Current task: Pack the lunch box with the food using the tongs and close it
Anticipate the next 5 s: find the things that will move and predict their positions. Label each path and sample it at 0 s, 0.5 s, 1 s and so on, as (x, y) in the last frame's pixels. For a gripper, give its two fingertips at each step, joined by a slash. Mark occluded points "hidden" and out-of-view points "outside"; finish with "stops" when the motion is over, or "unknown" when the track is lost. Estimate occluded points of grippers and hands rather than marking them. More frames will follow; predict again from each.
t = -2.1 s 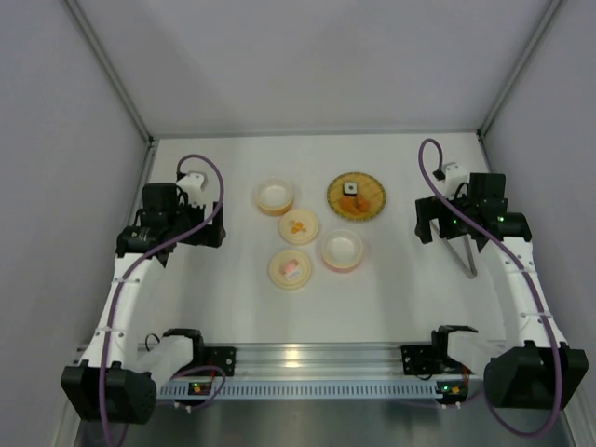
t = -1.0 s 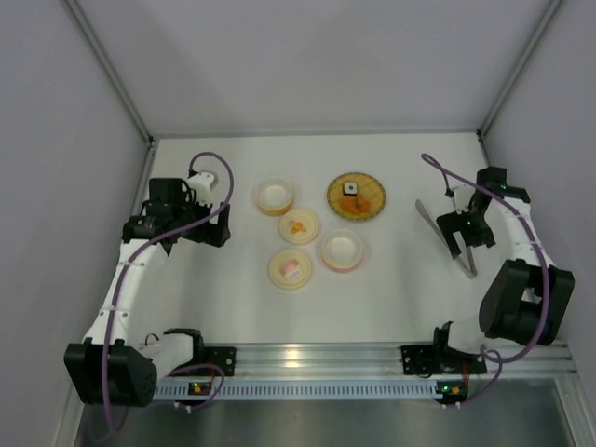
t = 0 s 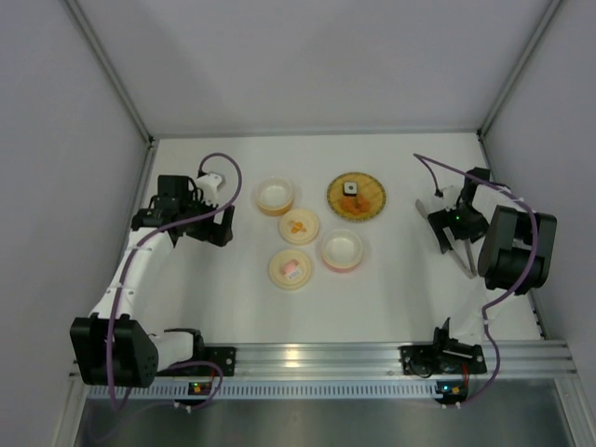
metal tongs: (453, 234) (446, 233) (445, 223) (448, 206) (451, 191) (428, 193) (400, 198) (393, 205) (390, 206) (391, 202) (393, 199)
robot's right gripper: (443, 252)/(471, 242) (444, 250)/(460, 244) (443, 228)/(456, 224) (444, 220)/(455, 217) (448, 202)/(458, 199) (415, 198)/(425, 193) (393, 207)/(402, 203) (388, 215)/(397, 212) (387, 216)/(394, 213) (389, 211)/(394, 209) (393, 207)/(398, 204)

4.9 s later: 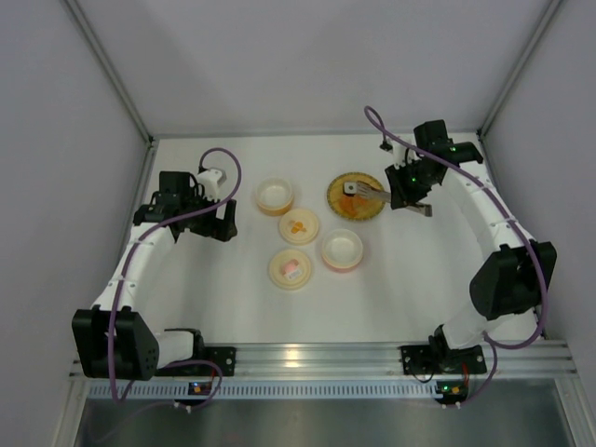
metal tongs: (393, 198) (396, 204) (401, 225) (395, 239) (392, 240) (391, 240) (390, 230) (388, 208) (383, 201) (378, 205) (376, 207)
orange fried food piece: (359, 197) (357, 201) (354, 223) (350, 243) stops
robot's right gripper: (393, 206)/(398, 204) (397, 211)/(401, 208) (402, 230)/(405, 226) (398, 248)/(401, 244) (393, 250)/(395, 246) (394, 247)/(397, 243) (391, 239)/(396, 231) (387, 220)/(394, 212) (380, 213)/(392, 207) (376, 216)/(387, 211) (372, 218)/(382, 214)

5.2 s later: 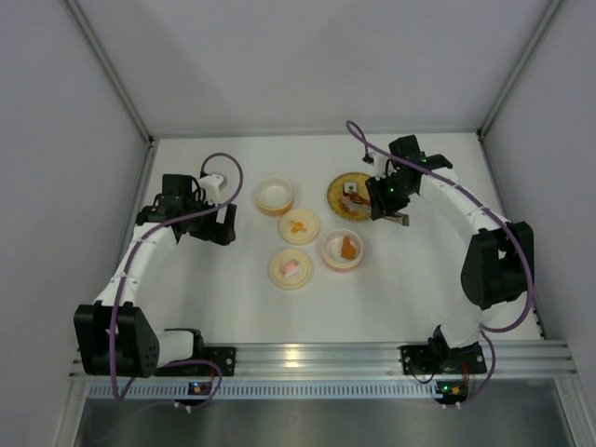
metal tongs: (375, 208) (379, 199) (383, 216) (383, 233) (379, 245) (371, 250) (367, 252) (365, 245) (372, 221) (377, 201) (368, 195)
orange fried food piece: (348, 205) (348, 189) (346, 202) (350, 219) (348, 232) (341, 240) (338, 247) stops
robot's right gripper: (373, 218)/(381, 214) (378, 209)/(385, 206) (382, 232)/(388, 227) (380, 248)/(387, 246) (375, 253)/(382, 253) (366, 256)/(374, 257) (367, 259)/(374, 259) (359, 255)/(374, 255) (368, 233)/(376, 231) (376, 204)/(388, 200) (364, 203)/(378, 199)

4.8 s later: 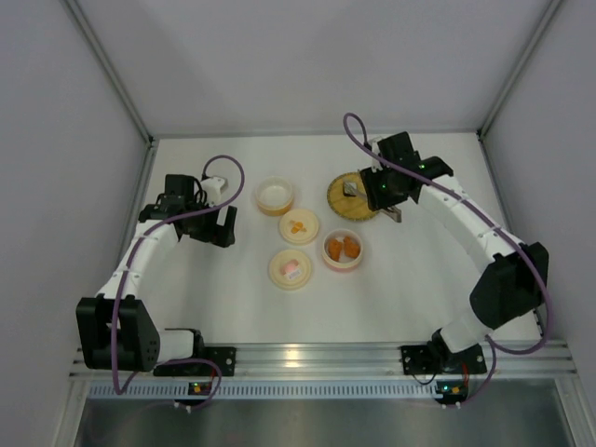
metal tongs: (373, 197) (365, 193) (364, 192) (364, 194) (364, 190) (326, 181) (298, 191) (295, 195) (295, 195) (302, 191) (412, 175)
black and white sushi roll: (350, 189) (350, 189) (351, 189) (352, 188) (350, 181) (306, 172) (275, 184) (275, 191) (273, 193) stops
robot's left gripper: (206, 232)/(234, 240) (206, 233)/(234, 242) (207, 234)/(234, 243) (206, 234)/(234, 244) (206, 235)/(234, 244) (196, 225)/(223, 228) (195, 223)/(222, 226) (196, 227)/(223, 230) (195, 227)/(222, 230) (195, 228)/(222, 231) (189, 214)/(217, 219)
robot's right gripper: (370, 206)/(383, 201) (360, 203)/(374, 200) (360, 200)/(376, 198) (360, 204)/(372, 202) (363, 201)/(371, 199) (338, 173)/(346, 170) (298, 202)/(305, 198) (297, 206)/(304, 202) (295, 205)/(304, 200) (294, 201)/(303, 196) (396, 169)/(407, 168)

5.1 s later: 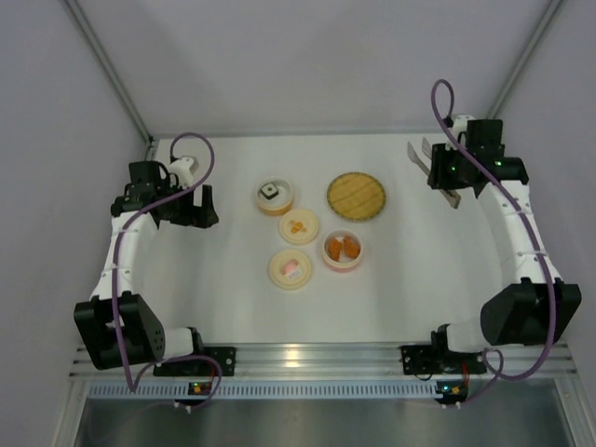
metal tongs: (435, 172) (472, 205) (468, 222) (464, 230) stops
cream lid with pink tab: (291, 269) (291, 269) (291, 269) (291, 269) (291, 269) (291, 269) (291, 269) (297, 264) (316, 248) (330, 245) (340, 243)
robot's left gripper: (189, 214)/(217, 219) (190, 215)/(218, 220) (190, 215)/(218, 221) (190, 220)/(217, 227) (211, 229)/(236, 244) (264, 254)/(281, 274) (279, 260)/(290, 273) (289, 266)/(290, 267) (308, 221)/(309, 222) (328, 240)/(329, 241) (337, 240)/(338, 241)
robot's right gripper: (430, 181)/(442, 180) (473, 219)/(483, 219) (465, 233)/(477, 232) (456, 242)/(482, 238) (461, 214)/(491, 209) (453, 195)/(487, 192) (446, 202)/(478, 203) (443, 203)/(474, 204) (441, 206)/(472, 209) (439, 211)/(469, 216) (436, 209)/(464, 215)

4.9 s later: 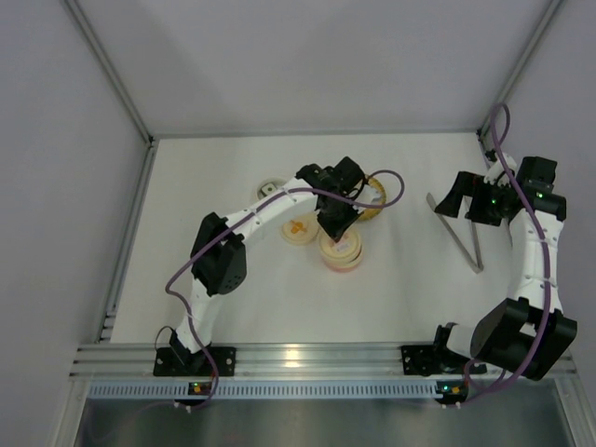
robot's left gripper: (336, 239)/(337, 240) (339, 240)/(340, 241) (341, 243)/(342, 244) (340, 240)/(346, 247) (339, 229)/(350, 245) (282, 176)/(299, 186) (243, 183)/(261, 187) (240, 188)/(257, 191) (237, 189)/(253, 192) stops
robot's right gripper: (436, 209)/(465, 215) (435, 208)/(462, 215) (434, 207)/(462, 213) (434, 207)/(461, 213) (432, 207)/(459, 213) (396, 220)/(411, 196) (358, 238)/(353, 216) (351, 249)/(344, 228) (349, 248)/(347, 228) (343, 244)/(342, 228) (344, 242)/(344, 232)

